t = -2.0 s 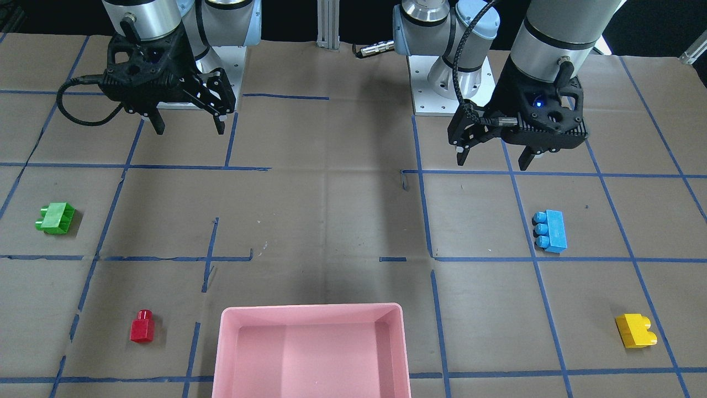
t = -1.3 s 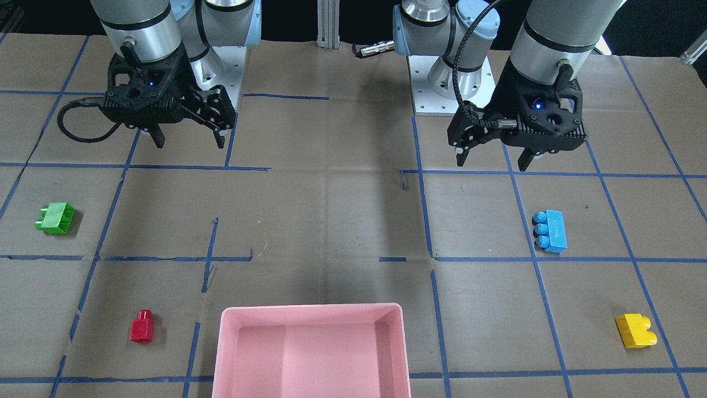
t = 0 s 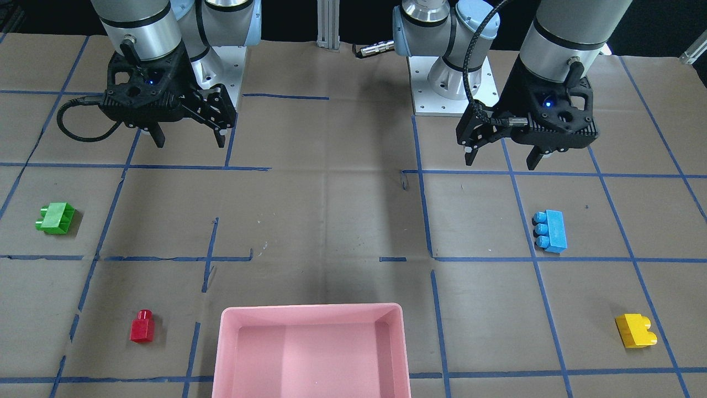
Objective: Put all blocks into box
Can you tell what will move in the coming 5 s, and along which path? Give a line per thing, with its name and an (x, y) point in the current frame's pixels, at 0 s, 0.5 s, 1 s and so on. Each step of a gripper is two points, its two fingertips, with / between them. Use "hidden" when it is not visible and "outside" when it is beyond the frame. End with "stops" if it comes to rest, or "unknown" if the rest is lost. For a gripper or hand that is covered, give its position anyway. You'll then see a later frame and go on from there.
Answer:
robot's left gripper: (527, 168)/(471, 164) (609, 172)/(554, 169) (662, 167)/(611, 162) (646, 179)/(602, 176) (622, 210)/(582, 207) (589, 238)/(551, 233) (566, 238)/(530, 232) (567, 237)/(531, 230) (570, 238)/(533, 232) (564, 240)/(529, 234) (556, 239)/(529, 234)
robot's right gripper: (221, 146)/(166, 145) (222, 146)/(168, 146) (225, 144)/(171, 144) (224, 144)/(170, 144) (191, 150)/(135, 155) (102, 156)/(42, 163) (39, 165)/outside (43, 180)/outside (59, 204)/(17, 211) (61, 213)/(21, 218) (68, 215)/(28, 220)

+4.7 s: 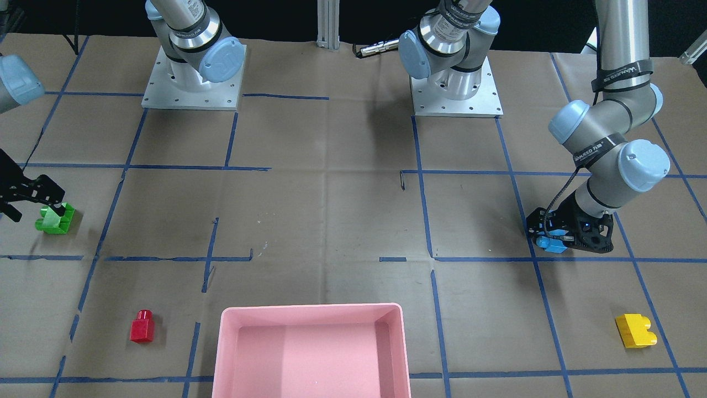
green block: (56, 218) (55, 218) (54, 219) (54, 219) (53, 219) (51, 219) (43, 217) (25, 212) (12, 214) (11, 231) (58, 256)
blue block: (550, 231) (549, 230) (560, 230) (592, 228) (567, 261) (514, 312) (457, 350) (394, 364) (354, 375) (360, 379) (363, 381)
robot's left gripper: (561, 240)/(529, 234) (552, 238)/(529, 234) (561, 238)/(537, 234) (616, 240)/(588, 237) (616, 261)/(586, 261) (548, 325)/(513, 327) (444, 375)/(407, 381) (386, 386)/(352, 392) (376, 384)/(338, 391) (408, 386)/(352, 396) (518, 372)/(456, 382)
robot's right gripper: (62, 214)/(22, 219) (70, 215)/(31, 220) (70, 214)/(31, 218) (70, 213)/(33, 217) (67, 215)/(35, 218) (64, 216)/(37, 219) (62, 215)/(36, 218) (47, 211)/(19, 214) (10, 208)/outside outside (76, 252)/(37, 266)

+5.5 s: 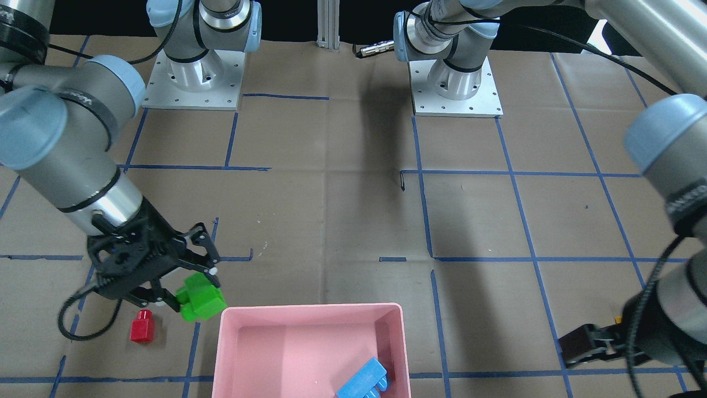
green block: (200, 297) (235, 326) (270, 355) (277, 359) stops
yellow block: (636, 331) (636, 331) (636, 331) (636, 331) (637, 331) (638, 331) (638, 331) (660, 333) (653, 340) (585, 355) (486, 367)
robot's left gripper: (615, 359)/(554, 363) outside/(655, 345) outside/(670, 342) (686, 348)/(645, 348) (662, 339)/(624, 340) (654, 329)/(618, 330) (648, 328)/(621, 328) (659, 330)/(633, 330) (687, 330)/(655, 330) (612, 344)/(577, 347) (442, 349)/(407, 357)
robot's right gripper: (211, 283)/(176, 304) (272, 311)/(239, 333) (276, 325)/(232, 355) (256, 322)/(203, 359) (174, 304)/(114, 327) (147, 287)/(90, 293) (160, 293)/(109, 298) (160, 310)/(112, 314) (157, 314)/(110, 317) (162, 319)/(115, 322) (168, 320)/(123, 324)

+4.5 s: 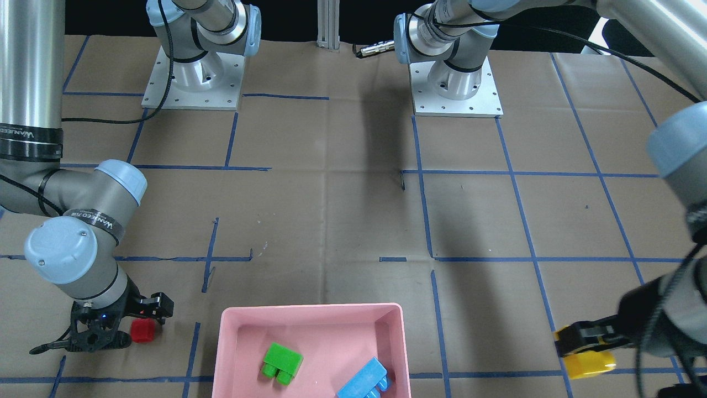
yellow block: (585, 355) (486, 367) (386, 379) (323, 373) (308, 368) (308, 368) (308, 368) (308, 368) (308, 368) (307, 371) (303, 378)
red block: (143, 327) (143, 327) (143, 326) (131, 320) (126, 303) (192, 308) (289, 327) (302, 329) (314, 331) (326, 334) (335, 343)
robot's left gripper: (612, 344)/(577, 347) (442, 349)/(407, 357) (376, 364)/(344, 372) (380, 366)/(337, 377) (434, 345)/(380, 360) (522, 286)/(465, 293) (528, 210)/(472, 211) (530, 195)/(474, 198) (517, 192)/(462, 192) (512, 187)/(457, 185) (508, 181)/(453, 177)
robot's right gripper: (162, 319)/(115, 322) (168, 320)/(123, 324) (158, 322)/(138, 324) (144, 318)/(126, 320) (136, 297)/(116, 298) (195, 300)/(173, 300) (302, 322)/(282, 322) (326, 333)/(300, 333) (335, 330)/(285, 330) (335, 324)/(282, 324) (326, 310)/(271, 308)

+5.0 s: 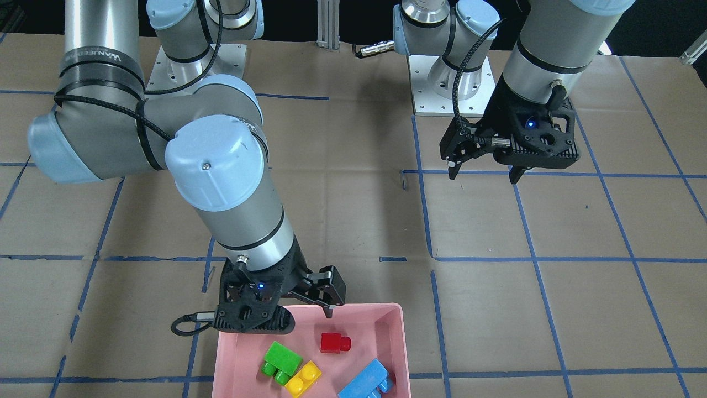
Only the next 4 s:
robot's right gripper: (326, 310)/(271, 308) (283, 233)/(224, 228) (247, 173)/(184, 175) (233, 133)/(176, 133) (214, 130)/(162, 125) (222, 122)/(167, 120) (234, 122)/(179, 122) (234, 125)/(180, 124) (234, 131)/(181, 130)

